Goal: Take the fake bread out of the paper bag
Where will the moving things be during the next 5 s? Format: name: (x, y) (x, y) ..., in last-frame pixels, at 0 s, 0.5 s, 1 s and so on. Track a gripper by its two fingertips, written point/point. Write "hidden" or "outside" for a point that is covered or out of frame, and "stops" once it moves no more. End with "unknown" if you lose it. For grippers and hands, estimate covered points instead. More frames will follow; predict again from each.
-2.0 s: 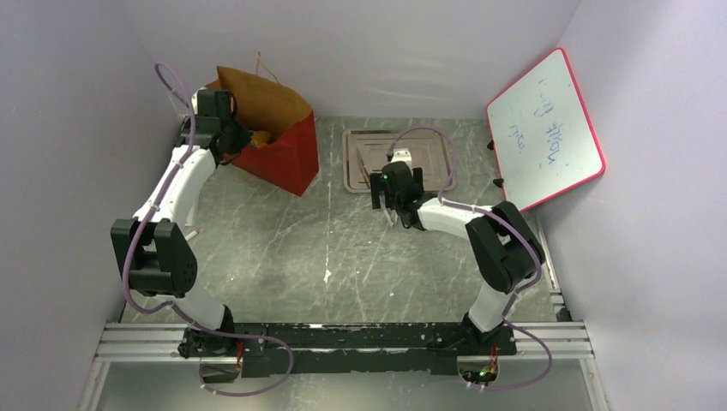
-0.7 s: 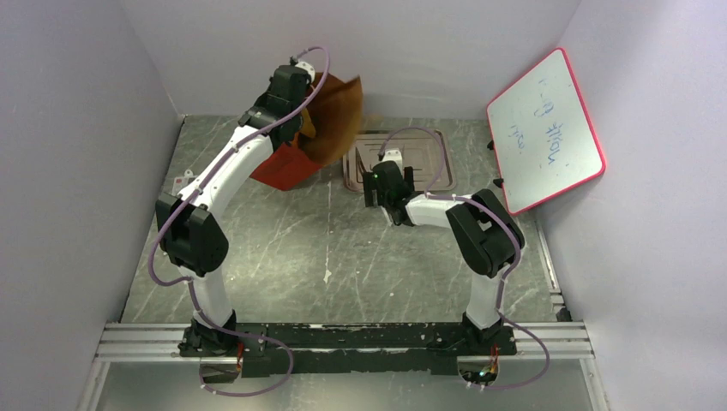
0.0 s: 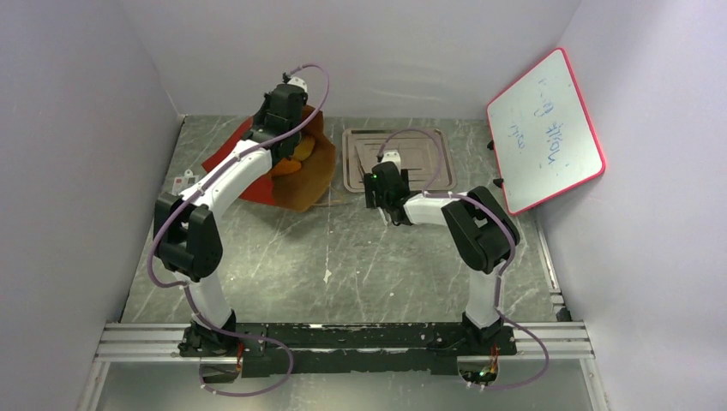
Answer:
metal tongs with white handle: (376, 187) (379, 188) (381, 189) (374, 194) (356, 201) (337, 205) (324, 204) (316, 197) (315, 193) stops
robot's left gripper: (255, 117)/(256, 117) (258, 119)/(259, 119) (259, 120)/(260, 120) (263, 124)/(264, 124) (269, 125)/(269, 125) (273, 128)/(273, 128) (274, 129)/(274, 129) stops
robot's right gripper: (372, 196)/(395, 193) (375, 194)/(396, 192) (380, 199)/(399, 199) (381, 190)/(398, 190) (358, 206)/(375, 203) (329, 217)/(346, 214) (315, 212)/(332, 210) (312, 199)/(328, 199) stops

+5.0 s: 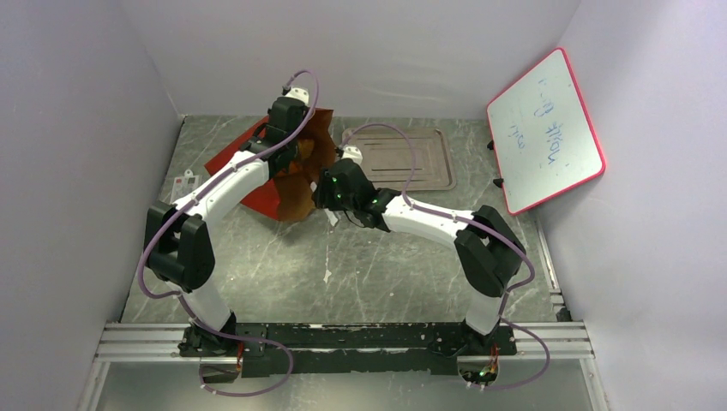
metal tongs with white handle: (317, 188) (315, 213) (314, 214) (312, 215) (313, 215) (316, 214) (323, 201) (323, 198) (320, 201) stops
robot's left gripper: (278, 133)/(278, 133) (280, 134)/(281, 135) (284, 144)/(285, 144) (288, 146)/(288, 146) (290, 150)/(291, 150) (290, 150)/(290, 150) (290, 150)/(290, 151) (294, 158)/(294, 158) (293, 160)/(294, 160) stops
robot's right gripper: (314, 196)/(329, 196) (314, 191)/(332, 192) (301, 226)/(326, 217) (302, 228)/(326, 217) (308, 225)/(320, 219) (314, 221)/(324, 217) (322, 207)/(332, 204) (323, 205)/(334, 199) (318, 209)/(328, 202) (314, 210)/(324, 201) (315, 207)/(319, 204)

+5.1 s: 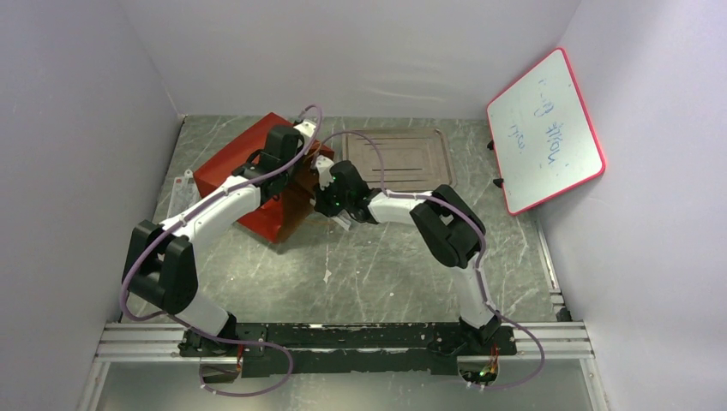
red paper bag: (265, 177) (264, 175) (268, 170) (267, 163) (264, 156) stops
metal tongs with white handle: (315, 201) (317, 200) (332, 198) (354, 191) (375, 185) (390, 182) (405, 178) (423, 181) (438, 185) (435, 186) (433, 188)
long orange bread: hidden hidden hidden hidden (332, 138) (363, 129) (394, 119) (425, 129) (451, 143) (447, 143) (443, 142)
robot's left gripper: (288, 162)/(288, 162) (284, 157)/(285, 157) (281, 147)/(281, 147) (278, 144)/(278, 145) stops
robot's right gripper: (316, 208)/(319, 205) (317, 204)/(322, 201) (333, 208)/(338, 204) (353, 195)/(359, 193) (373, 187)/(380, 185) (391, 181)/(398, 181) (406, 174)/(414, 174) (434, 180)/(441, 182) (443, 193)/(450, 195) (436, 218)/(442, 220) (430, 214)/(436, 217)

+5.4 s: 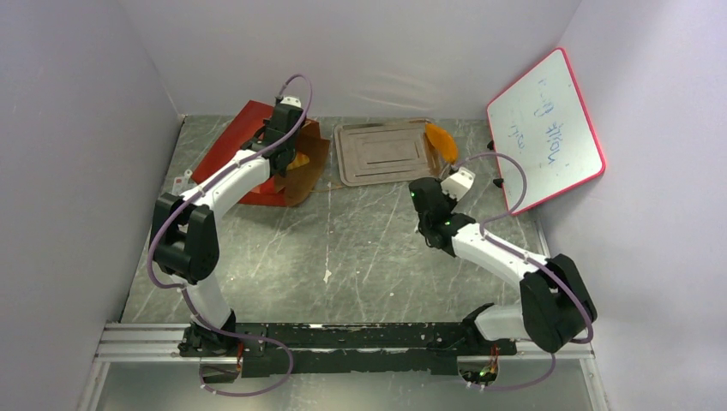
red paper bag: (264, 157) (264, 157) (264, 158) (264, 160) (265, 163) (267, 170) (270, 177) (272, 178) (273, 178) stops
metal tongs with white handle: (431, 188) (428, 193) (425, 200) (420, 211) (410, 224) (379, 226) (347, 229) (347, 220) (342, 219) (336, 221) (331, 223)
yellow croissant: (292, 161) (292, 161) (292, 162) (293, 164) (293, 166) (295, 172) (296, 179) (299, 181) (300, 182) stops
robot's left gripper: (274, 146)/(274, 146) (274, 146)/(274, 146) (274, 147)/(275, 147) (275, 146)/(276, 146) (274, 149)/(275, 149) (274, 156)/(275, 156) (276, 157)/(277, 157) (279, 158)/(279, 159) (281, 159)/(282, 159) (283, 160)/(284, 160) (291, 164)/(291, 164)
robot's right gripper: (430, 198)/(436, 201) (426, 194)/(431, 198) (425, 210)/(431, 214) (426, 214)/(434, 219) (407, 222)/(415, 226) (370, 224)/(378, 223) (345, 234)/(351, 232) (342, 223)/(349, 225) (338, 222)/(346, 228) (334, 222)/(340, 229) (325, 230)/(330, 239)

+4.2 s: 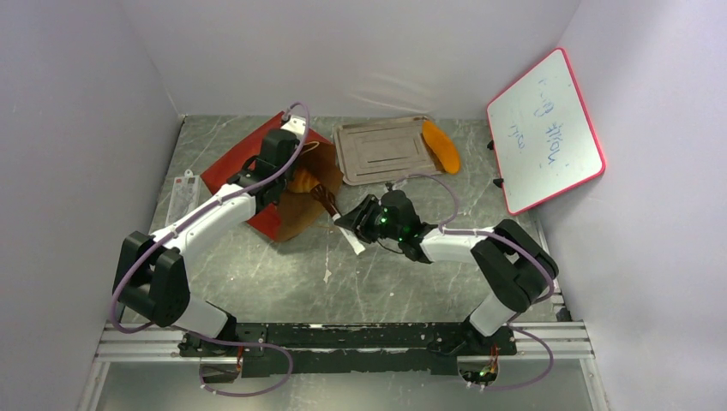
red paper bag: (274, 178) (276, 179) (279, 179) (281, 179) (285, 180) (285, 181) (285, 179) (285, 177) (282, 170) (273, 162) (268, 161)
metal tongs with white handle: (338, 219) (333, 222) (328, 225) (327, 225) (323, 222) (324, 213) (327, 212) (332, 211) (346, 209) (360, 195) (377, 186)
yellow croissant: (300, 182) (303, 182) (306, 182) (309, 182) (313, 183) (316, 180) (317, 178) (319, 175) (327, 168) (344, 149) (364, 141)
robot's left gripper: (282, 159)/(283, 159) (286, 161)/(286, 161) (290, 164)/(290, 164) (291, 164)/(291, 164) (297, 167)/(297, 167) (298, 167)/(298, 167) (296, 167)/(297, 167) (298, 158)/(298, 158) (295, 153)/(296, 153) (292, 157)/(292, 157) (285, 156)/(285, 156)
robot's right gripper: (337, 222)/(344, 228) (332, 224)/(338, 232) (323, 229)/(328, 238) (324, 226)/(329, 236) (320, 223)/(324, 232) (322, 213)/(325, 223) (322, 212)/(325, 219) (331, 214)/(334, 220) (345, 212)/(348, 217) (358, 200)/(361, 205) (374, 190)/(378, 195)

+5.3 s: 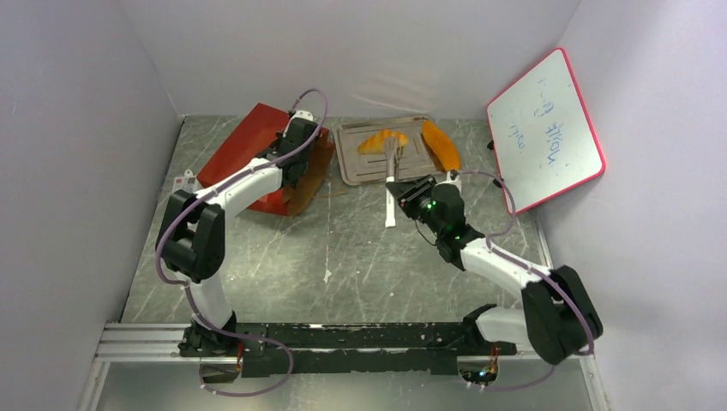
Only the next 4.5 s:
red paper bag: (268, 162) (269, 169) (273, 173) (275, 174) (275, 174) (275, 175) (275, 175) (275, 179) (276, 184) (276, 185)
metal tongs with white handle: (392, 182) (402, 174) (408, 165) (411, 160) (410, 162) (411, 166) (411, 170) (386, 189) (357, 210) (339, 236)
yellow croissant: (383, 142) (390, 144) (394, 134) (398, 133) stops
robot's right gripper: (388, 185)/(392, 191) (400, 176)/(402, 183) (404, 167)/(405, 174) (409, 164)/(409, 171) (407, 165)/(408, 174) (408, 169)/(409, 178) (411, 172)/(412, 182) (406, 176)/(409, 184) (360, 210)/(366, 215) (335, 236)/(342, 241)

